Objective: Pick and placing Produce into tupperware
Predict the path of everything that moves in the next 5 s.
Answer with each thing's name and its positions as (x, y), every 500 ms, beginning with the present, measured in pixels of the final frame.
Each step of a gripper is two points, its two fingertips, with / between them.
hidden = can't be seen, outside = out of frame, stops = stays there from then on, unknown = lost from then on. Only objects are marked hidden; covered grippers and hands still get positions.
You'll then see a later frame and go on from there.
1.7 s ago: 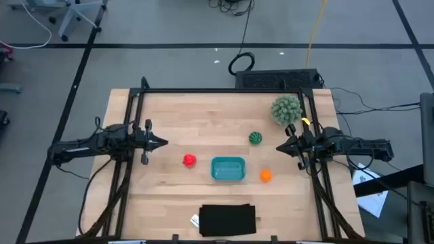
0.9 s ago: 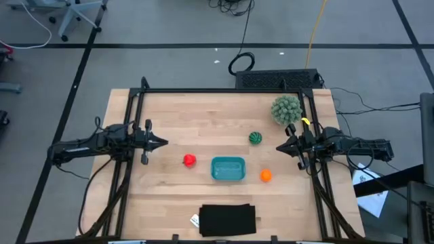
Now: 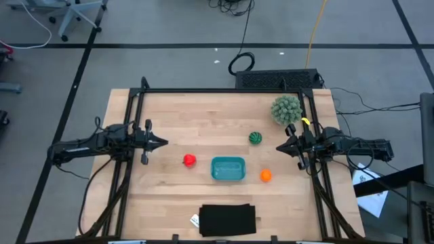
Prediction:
robot's left gripper: (168, 142)/(168, 143) (168, 142)/(168, 143) (168, 142)/(168, 143) (168, 142)/(168, 143) (168, 142)/(168, 143) (168, 141)/(168, 142) (167, 139)/(167, 140) (165, 136)/(165, 137) (166, 134)/(165, 136) (167, 129)/(167, 130) (176, 126)/(176, 128)

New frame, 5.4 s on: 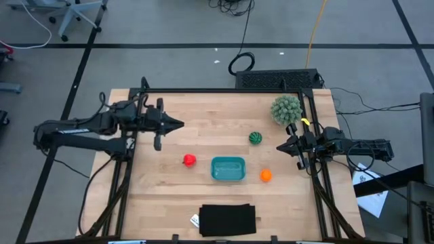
robot's left gripper: (185, 122)/(185, 124) (186, 118)/(186, 120) (187, 118)/(187, 120) (188, 118)/(188, 119) (194, 126)/(194, 128) (190, 132)/(190, 134) (189, 132)/(189, 134) (188, 127)/(190, 138) (187, 133)/(188, 150) (189, 143)/(190, 159) (190, 148)/(193, 163)

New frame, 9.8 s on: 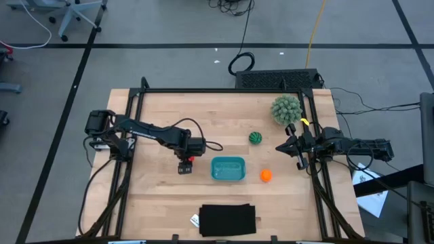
red toy fruit: (189, 157) (193, 150) (196, 143) (200, 136) (209, 144) (217, 152) (224, 161) (224, 165) stops
robot's left gripper: (190, 153)/(189, 164) (194, 147)/(193, 159) (198, 132)/(197, 145) (201, 130)/(201, 143) (209, 139)/(209, 152) (222, 145)/(222, 158) (231, 153)/(226, 166) (230, 160)/(220, 169) (231, 165)/(220, 171) (233, 163)/(222, 169) (232, 167)/(221, 172)

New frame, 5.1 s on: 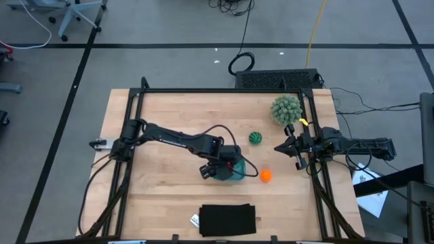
robot's left gripper: (232, 167)/(222, 173) (230, 168)/(220, 174) (229, 169)/(219, 175) (229, 167)/(219, 174) (229, 167)/(219, 174) (229, 166)/(218, 174) (230, 163)/(219, 172) (234, 157)/(223, 168) (226, 150)/(225, 151) (220, 150)/(220, 150) (218, 151)/(218, 151)

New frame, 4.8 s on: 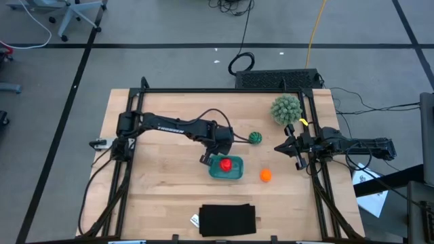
robot's left gripper: (219, 149)/(219, 149) (218, 154)/(218, 154) (218, 150)/(218, 150) (223, 145)/(223, 145) (225, 138)/(225, 138) (218, 154)/(218, 154) (200, 134)/(200, 134) (188, 135)/(188, 135) (177, 135)/(177, 135) (174, 138)/(174, 138) (176, 143)/(176, 143)

